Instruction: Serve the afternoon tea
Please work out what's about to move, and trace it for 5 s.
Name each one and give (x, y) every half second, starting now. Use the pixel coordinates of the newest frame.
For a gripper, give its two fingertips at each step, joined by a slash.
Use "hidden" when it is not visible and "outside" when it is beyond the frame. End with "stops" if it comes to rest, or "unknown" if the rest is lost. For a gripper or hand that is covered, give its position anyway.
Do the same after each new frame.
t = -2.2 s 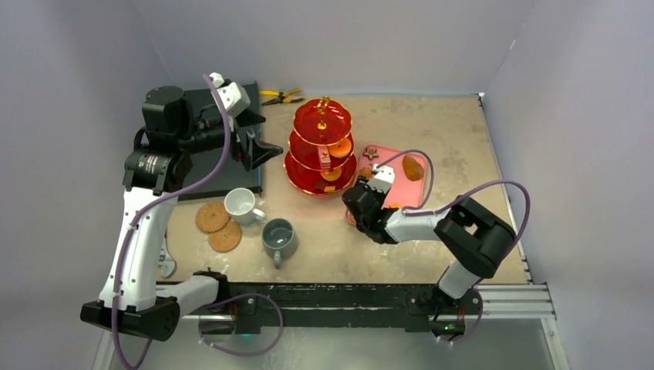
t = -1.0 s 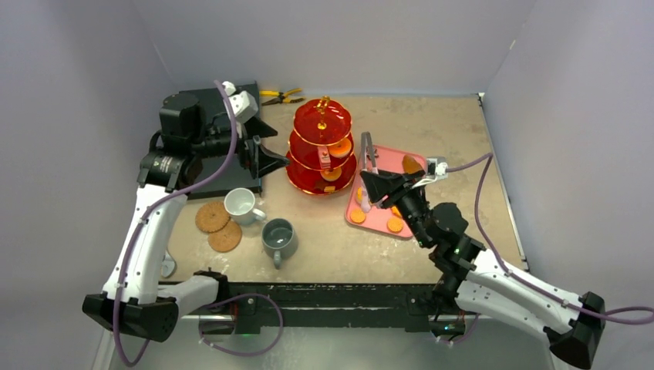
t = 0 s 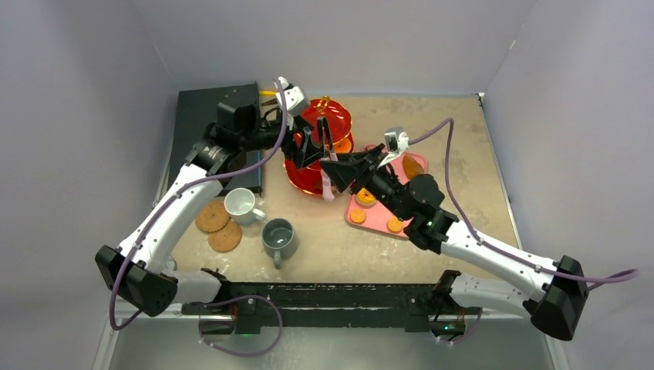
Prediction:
pink-tipped metal tongs: (326, 158) (318, 161) (317, 163) (338, 179) (361, 198) (360, 204) stops
robot's left gripper: (316, 128)/(329, 151) (318, 119)/(332, 142) (325, 123)/(336, 148) (301, 103)/(323, 132) (281, 102)/(308, 130) stops
robot's right gripper: (320, 161)/(329, 155) (309, 163)/(317, 157) (301, 163)/(308, 157) (331, 167)/(341, 164) (357, 192)/(370, 192) (355, 192)/(370, 193) (357, 194)/(372, 196) (359, 195)/(374, 197) stops

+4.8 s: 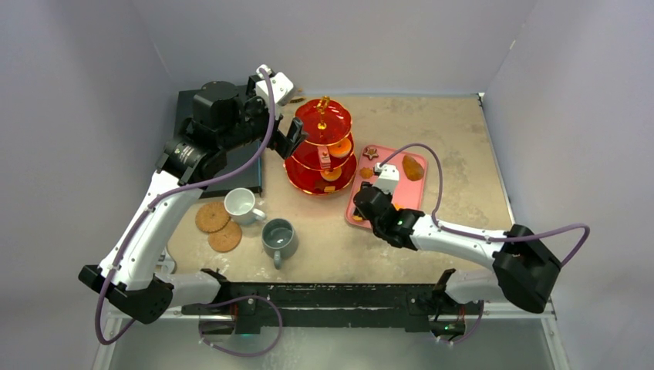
pink-tipped metal tongs: (362, 210) (364, 203) (364, 164) (357, 110) (344, 106) (340, 108) (341, 109) (344, 112) (342, 114) (354, 114) (382, 168)
round orange biscuit: (358, 216) (359, 211) (357, 171) (349, 115) (337, 111) (333, 114) (335, 116) (338, 119) (337, 125) stops
robot's right gripper: (360, 199)/(372, 201) (363, 195)/(375, 196) (364, 150)/(378, 151) (355, 99)/(370, 99) (340, 94)/(354, 94) (336, 97)/(350, 95) (339, 99)/(353, 98) (342, 101)/(356, 99) (339, 103)/(358, 101) (351, 101)/(369, 100) (381, 162)/(397, 163)

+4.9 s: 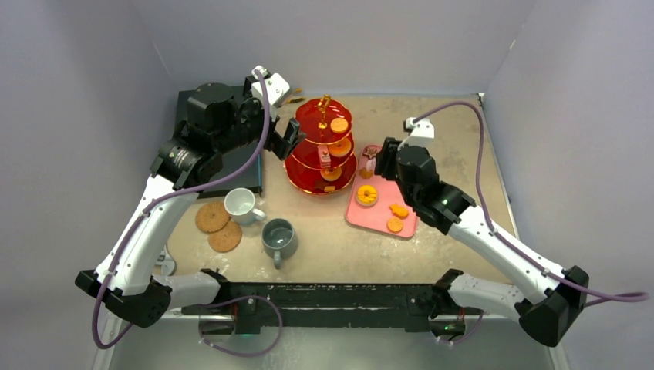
pink-tipped metal tongs: (380, 164) (391, 200) (393, 205) (394, 210) (394, 214) (393, 215) (388, 204) (367, 118) (341, 107) (330, 115) (336, 129)
round orange biscuit: (394, 225) (394, 225) (394, 225) (394, 225) (394, 225) (391, 226) (386, 213) hidden hidden hidden hidden
robot's left gripper: (280, 106)/(305, 134) (280, 107)/(306, 135) (281, 107)/(306, 135) (281, 107)/(306, 136) (284, 107)/(308, 136) (284, 108)/(308, 137) (284, 108)/(308, 137) (257, 94)/(285, 114) (250, 96)/(278, 113) stops
robot's right gripper: (379, 153)/(396, 155) (389, 192)/(404, 196) (395, 198)/(411, 203) (398, 205)/(414, 212) (402, 203)/(416, 212) (399, 205)/(413, 213) (394, 198)/(407, 205) (371, 103)/(387, 108) (335, 89)/(351, 89) (328, 98)/(344, 98) (322, 105)/(339, 105)

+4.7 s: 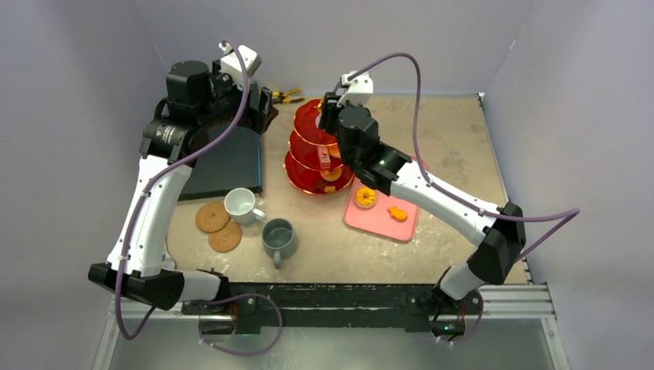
pink-tipped metal tongs: (327, 120) (344, 137) (360, 154) (376, 173) (384, 194) (391, 202) (392, 203) (391, 204) (380, 208) (374, 211) (374, 210)
yellow glazed donut: (366, 197) (366, 197) (366, 197) (366, 197) (366, 197) (366, 197) (366, 197) (366, 197) (373, 189) (377, 185) hidden
robot's left gripper: (248, 93)/(277, 111) (249, 94)/(278, 112) (248, 95)/(277, 113) (250, 95)/(279, 114) (252, 96)/(280, 115) (253, 96)/(280, 115) (254, 97)/(281, 116) (255, 97)/(281, 116) (255, 97)/(281, 116) (266, 119)/(287, 139) (264, 120)/(285, 143)
robot's right gripper: (325, 103)/(341, 103) (320, 108)/(339, 108) (342, 107)/(361, 108) (378, 165)/(395, 168) (393, 182)/(408, 188) (400, 188)/(415, 196) (401, 188)/(417, 197) (401, 192)/(416, 201) (401, 192)/(415, 200) (367, 191)/(388, 198) (367, 217)/(385, 222)

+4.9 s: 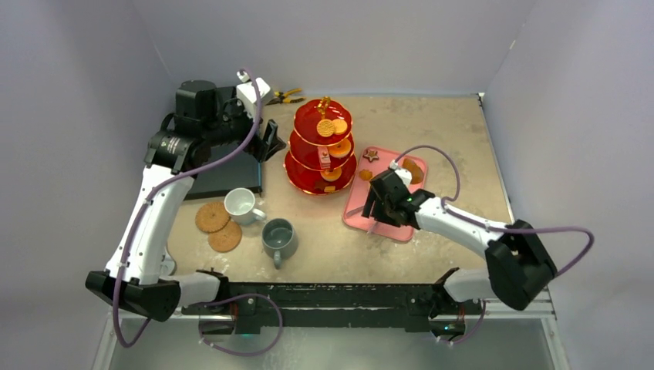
pink-tipped metal tongs: (373, 211) (377, 204) (380, 177) (379, 126) (375, 116) (368, 116) (357, 115) (342, 110) (337, 104) hidden hidden
robot's left gripper: (265, 121)/(285, 143) (267, 122)/(286, 146) (310, 142)/(324, 169) (340, 150)/(353, 172) (348, 139)/(358, 159) (348, 133)/(355, 146) (336, 131)/(339, 138) (317, 125)/(320, 133) (314, 115)/(318, 123) (316, 118)/(319, 126) (310, 108)/(325, 149)
robot's right gripper: (366, 213)/(384, 218) (382, 216)/(383, 216) (394, 199)/(394, 199) (386, 134)/(387, 134) (379, 126)/(380, 126) (370, 129)/(371, 129) (342, 138)/(360, 133) (324, 136)/(345, 123) (312, 117)/(337, 110) (310, 115)/(331, 112) (319, 126)/(336, 123)

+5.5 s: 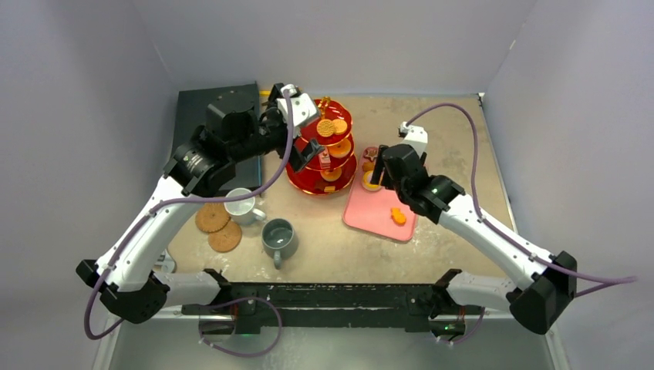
pink-tipped metal tongs: hidden (391, 200) (393, 207) (393, 212) (393, 212) (392, 196) (392, 177) (394, 142) (391, 138) (372, 142) (337, 153)
orange fish-shaped pastry: (398, 217) (398, 217) (395, 216) (392, 215) (391, 215) (386, 213) stops
robot's left gripper: (304, 112)/(324, 147) (301, 108)/(325, 141) (299, 104)/(324, 136) (298, 102)/(323, 135) (298, 115)/(321, 147) (298, 121)/(320, 152) (318, 141)/(334, 172) (358, 164)/(370, 186) (372, 155)/(378, 165) (362, 145)/(365, 153) (353, 134)/(356, 143)
robot's right gripper: (377, 169)/(400, 172) (384, 182)/(406, 187) (395, 196)/(417, 204) (394, 198)/(415, 206) (399, 199)/(413, 205) (403, 205)/(403, 205) (408, 168)/(408, 168) (403, 137)/(403, 137) (401, 133)/(402, 133) (368, 145)/(390, 141) (355, 144)/(379, 139)

